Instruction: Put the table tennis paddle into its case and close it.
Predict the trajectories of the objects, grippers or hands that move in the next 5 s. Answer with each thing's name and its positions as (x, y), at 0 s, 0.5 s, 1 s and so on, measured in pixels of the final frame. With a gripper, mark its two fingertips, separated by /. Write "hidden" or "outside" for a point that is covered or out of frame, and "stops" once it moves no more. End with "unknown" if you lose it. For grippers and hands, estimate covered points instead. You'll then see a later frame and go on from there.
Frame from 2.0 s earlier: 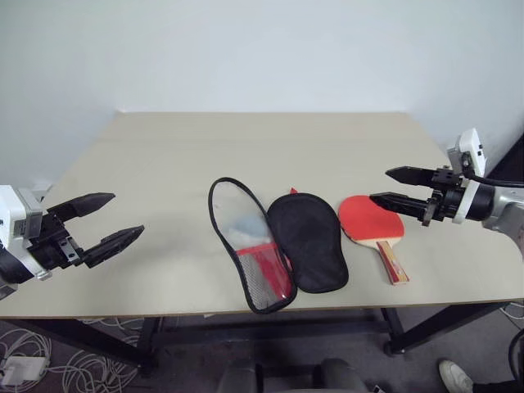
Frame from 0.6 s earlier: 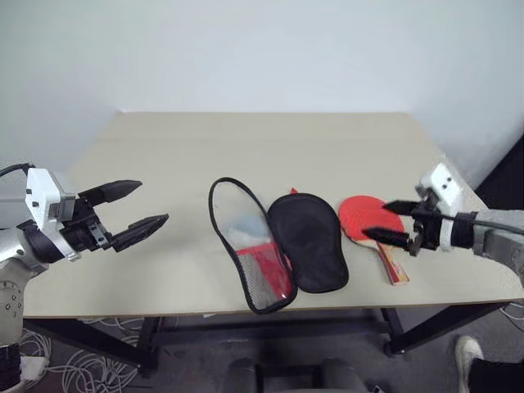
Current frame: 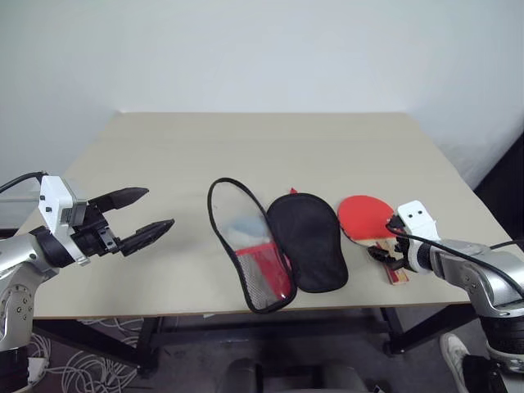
red table tennis paddle: (373, 230) (373, 230) (372, 220) (370, 207) (370, 207) (372, 207) (375, 186) (328, 183) (301, 225) (311, 226) (307, 227)
left gripper: (149, 190)/(174, 221) (148, 183)/(174, 214) (150, 184)/(176, 214) (151, 185)/(178, 214) (155, 184)/(182, 213) stops
right gripper: (387, 227)/(368, 249) (388, 248)/(367, 260) (377, 232)/(358, 237) (368, 208)/(344, 211) (377, 219)/(356, 221) (376, 222)/(361, 223) (378, 205)/(365, 205) (345, 204)/(333, 206) (324, 242)/(314, 247) (333, 244)/(323, 250) (328, 243)/(316, 248)

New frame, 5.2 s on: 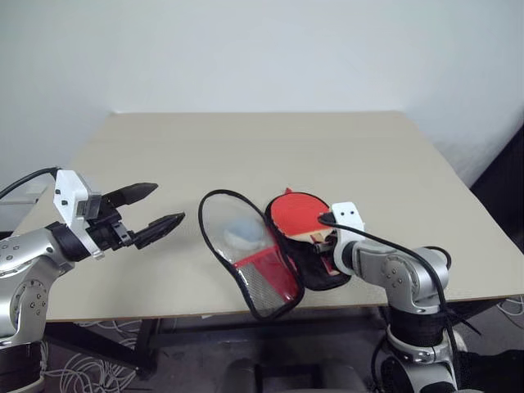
red and black paddle case: (277, 250) (277, 250) (277, 250) (277, 249) (286, 244) (299, 241) (307, 239) (307, 239) (309, 239) (313, 240) (315, 240)
blue plush zipper charm: (246, 233) (246, 233) (246, 233) (246, 233) (246, 233) hidden hidden (249, 233) (251, 233) (255, 232) (257, 231)
left gripper: (158, 185)/(185, 214) (154, 181)/(179, 210) (162, 210)/(179, 231) (205, 253)/(211, 260) (257, 241)/(260, 245) (273, 232)/(276, 236) (289, 239)/(292, 242) (301, 262)/(303, 265) (308, 265)/(309, 269) (315, 256)/(316, 259) (315, 255)/(317, 258)
right gripper: (326, 242)/(314, 248) (332, 214)/(313, 229) (349, 181)/(325, 201) (364, 155)/(338, 175) (369, 147)/(342, 167) (384, 148)/(355, 164) (389, 150)/(359, 165) (381, 155)/(351, 169) (376, 159)/(346, 172) (371, 160)/(342, 172) (365, 161)/(336, 173)

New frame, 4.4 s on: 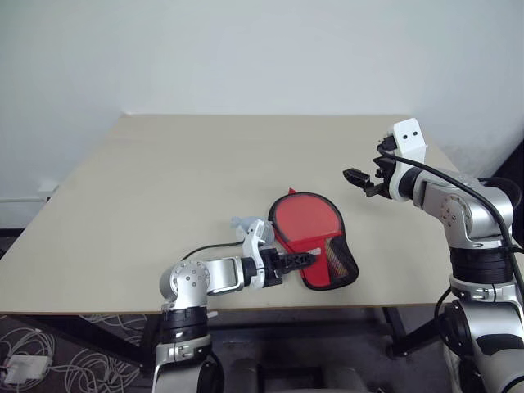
red table tennis paddle: (312, 229) (313, 229) (315, 229) (315, 230) (314, 237) (313, 245) (318, 261) (319, 271) stops
red and black paddle case: (313, 240) (315, 240) (316, 240) (317, 241) (316, 250) (314, 259) (318, 276) (320, 286) stops
blue plush zipper charm: (255, 232) (257, 231) (259, 231) (260, 232) (257, 235) (255, 238) (258, 248) (258, 253) (253, 243) stops
left gripper: (314, 256)/(316, 260) (315, 255)/(317, 258) (316, 254)/(318, 257) (312, 260)/(314, 263) (306, 275)/(307, 278) (300, 290)/(300, 294) (302, 309)/(301, 313) (301, 311)/(301, 315) (282, 257)/(284, 260) (249, 196)/(251, 200) (257, 220)/(257, 224)
right gripper: (373, 160)/(343, 172) (366, 161)/(337, 173) (360, 162)/(331, 173) (354, 164)/(325, 174) (348, 162)/(320, 173) (342, 160)/(314, 172) (324, 159)/(297, 173) (308, 164)/(282, 177) (302, 167)/(276, 178) (305, 169)/(278, 180) (309, 175)/(282, 186)

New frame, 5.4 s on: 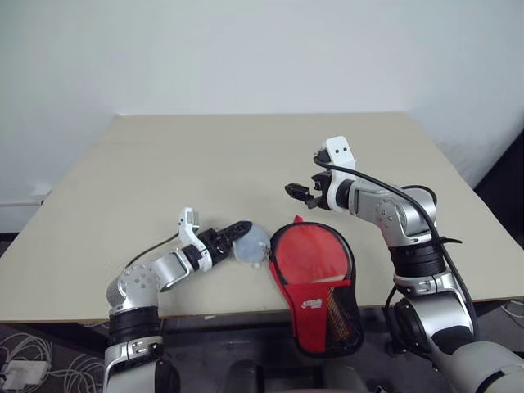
red table tennis paddle: (317, 269) (317, 269) (317, 269) (313, 268) (307, 265) (305, 264) (305, 264) (305, 264) (309, 264) stops
red and black paddle case: (318, 286) (318, 286) (318, 286) (313, 283) (305, 280) (302, 278) (302, 278) (302, 278) (306, 278) stops
blue plush zipper charm: (253, 243) (254, 243) (254, 246) (247, 243) (239, 240) (235, 240) (232, 242) (230, 233) (244, 220) (253, 215) (251, 213)
left gripper: (251, 223)/(249, 230) (255, 228)/(248, 242) (255, 237)/(250, 244) (246, 236)/(243, 241) (238, 233)/(236, 238) (234, 234)/(231, 239) (231, 236)/(228, 241) (231, 226)/(228, 231) (246, 210)/(245, 215) (258, 205)/(256, 210) (256, 203)/(254, 208)
right gripper: (311, 177)/(285, 188) (313, 179)/(287, 188) (314, 178)/(287, 187) (307, 193)/(283, 208) (299, 213)/(279, 234) (293, 227)/(279, 245) (287, 237)/(283, 242) (284, 243)/(282, 246) stops

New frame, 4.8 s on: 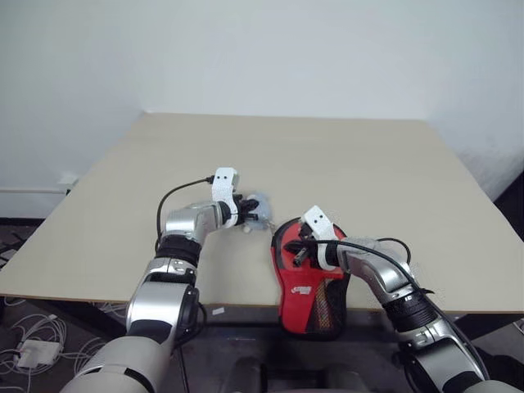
blue plush zipper charm: (254, 212) (248, 214) (242, 216) (243, 213) (251, 210) (255, 214) (260, 211) (275, 203) (286, 192) (303, 192) (309, 200)
left gripper: (259, 202)/(257, 207) (251, 205)/(249, 210) (243, 208)/(241, 212) (245, 206)/(243, 210) (253, 202)/(252, 206) (260, 206)/(258, 210) (267, 205)/(264, 209) (282, 196)/(280, 200) (292, 185)/(290, 190) (308, 187)/(306, 192) (313, 193)/(310, 202)

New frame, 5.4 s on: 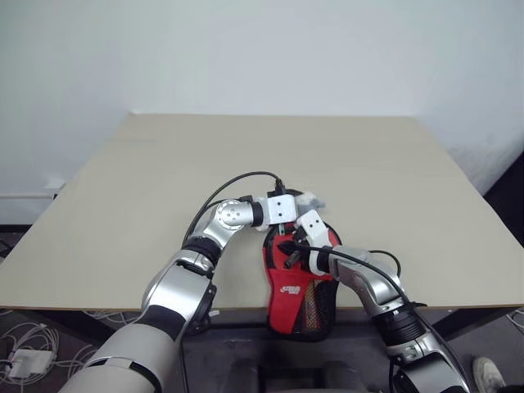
blue plush zipper charm: (305, 205) (303, 200) (303, 197) (297, 196) (293, 197) (289, 198) (289, 198) (298, 193) (316, 192) (337, 195) (353, 204)
left gripper: (305, 193)/(303, 207) (293, 196)/(291, 215) (283, 208)/(283, 215) (289, 224)/(289, 228) (292, 234)/(292, 238) (293, 243)/(294, 246) (293, 244)/(293, 248) (294, 242)/(295, 245) (297, 240)/(298, 244) (301, 241)/(301, 244) (303, 242)/(304, 246)
right gripper: (279, 243)/(277, 246) (291, 219)/(284, 227) (307, 190)/(293, 202) (308, 167)/(288, 184) (301, 178)/(284, 191) (294, 187)/(281, 198) (292, 191)/(284, 198) (301, 188)/(295, 193) (319, 188)/(314, 192) (339, 190)/(335, 195) (356, 200)/(352, 204)

